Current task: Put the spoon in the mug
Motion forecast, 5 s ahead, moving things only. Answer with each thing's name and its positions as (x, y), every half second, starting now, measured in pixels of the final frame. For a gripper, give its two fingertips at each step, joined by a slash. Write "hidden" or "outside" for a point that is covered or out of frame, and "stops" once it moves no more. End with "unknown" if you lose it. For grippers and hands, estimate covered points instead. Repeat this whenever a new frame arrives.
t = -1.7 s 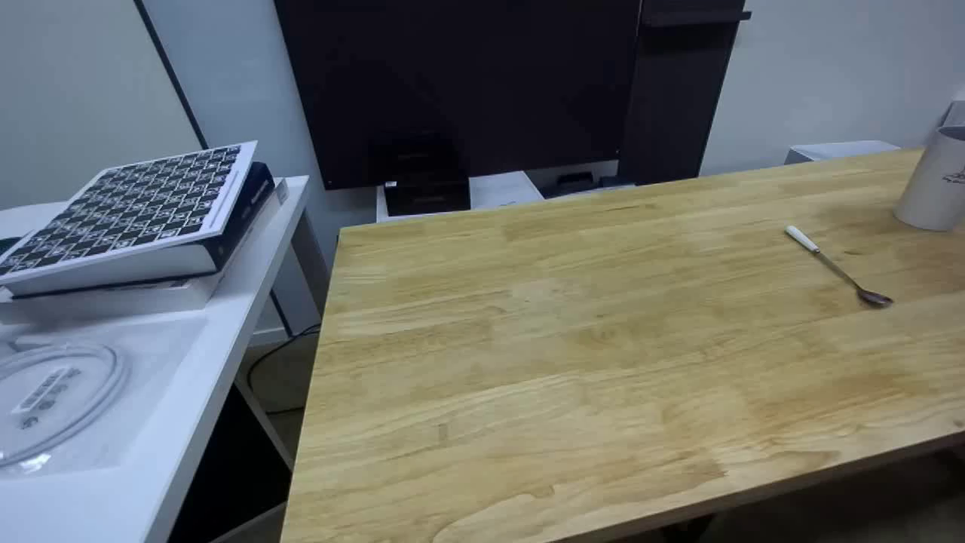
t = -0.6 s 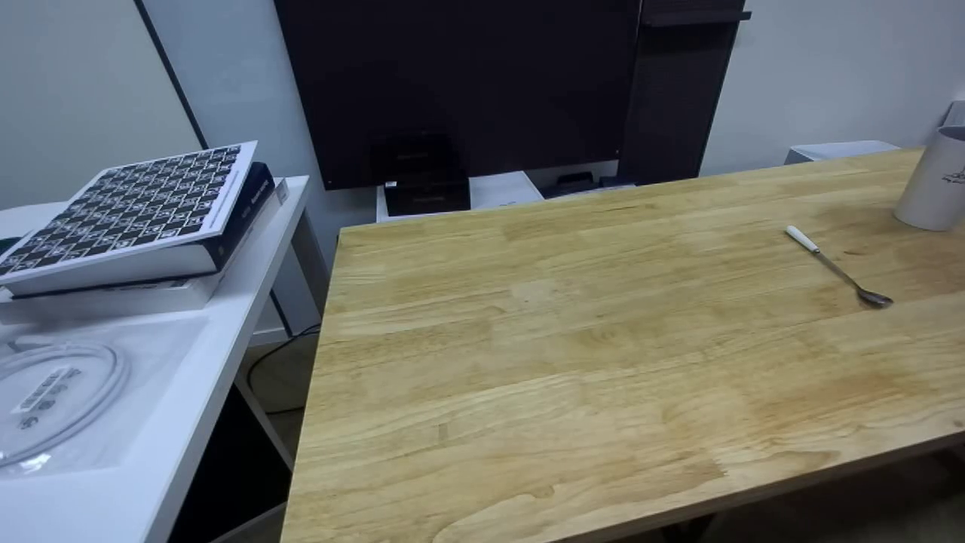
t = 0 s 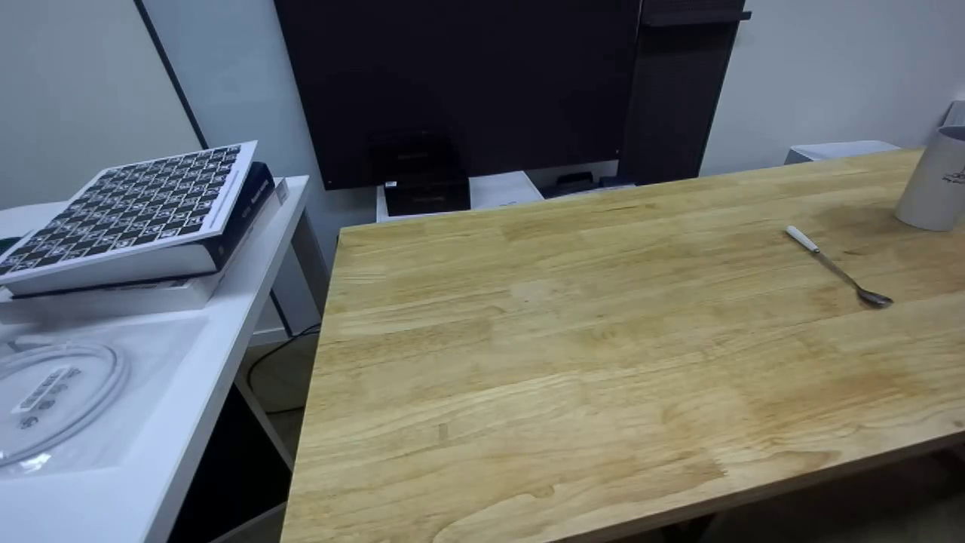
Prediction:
gripper: outside (928, 99)/(873, 113) (847, 132)/(795, 139) (818, 179)/(767, 185) (832, 209)/(779, 216) (837, 216)/(784, 224) (837, 216)/(784, 224) (821, 216)/(769, 222) (814, 229)/(764, 234) (804, 238)/(774, 241) (790, 235)/(780, 237)

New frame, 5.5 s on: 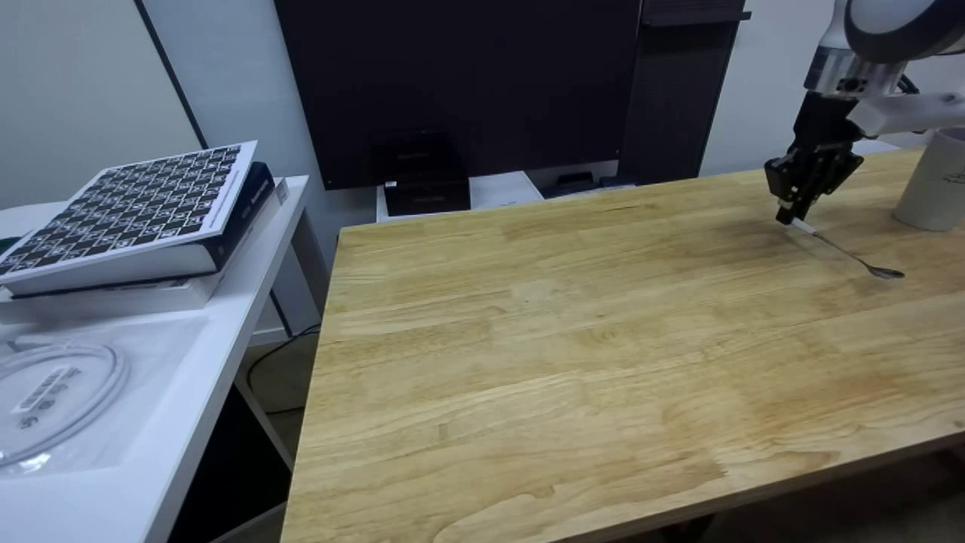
metal spoon with white handle: (844, 249) (852, 218) (881, 184) (918, 149) (939, 120) (951, 103) (960, 92) (955, 94) (950, 97) (934, 103) (932, 106)
gripper: (792, 222)/(784, 223) (799, 196)/(790, 197) (827, 164)/(818, 165) (860, 129)/(850, 131) (885, 96)/(875, 98) (908, 70)/(897, 73) (929, 56)/(917, 59) (924, 44)/(912, 47) (927, 47)/(915, 50) stops

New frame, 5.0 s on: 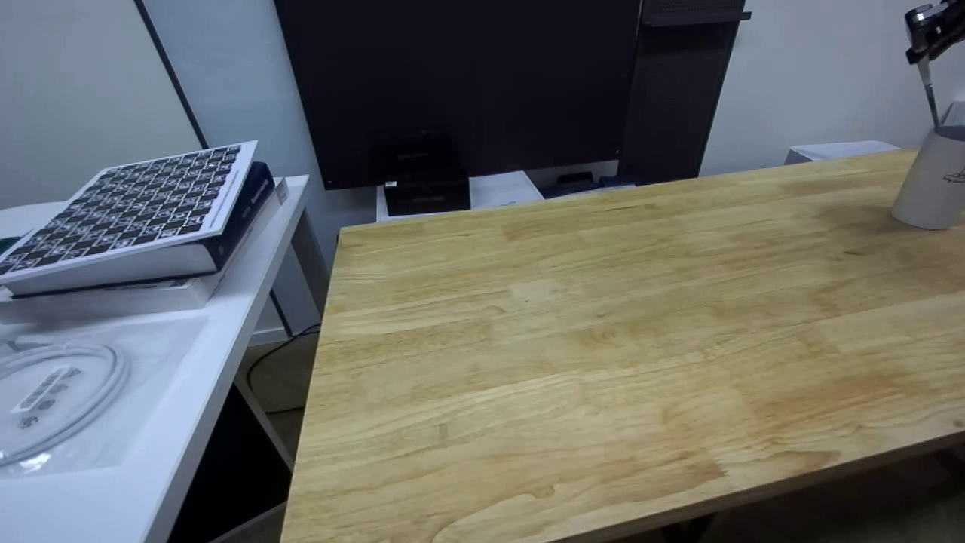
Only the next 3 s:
metal spoon with white handle: (932, 106) (932, 107) (943, 127) (948, 148) stops
gripper: (925, 54)/(912, 58) (926, 57)/(913, 60) (934, 56)/(900, 64) (950, 68)/(880, 85) (942, 92)/(873, 107) (951, 99)/(889, 112) (951, 104)/(892, 115)

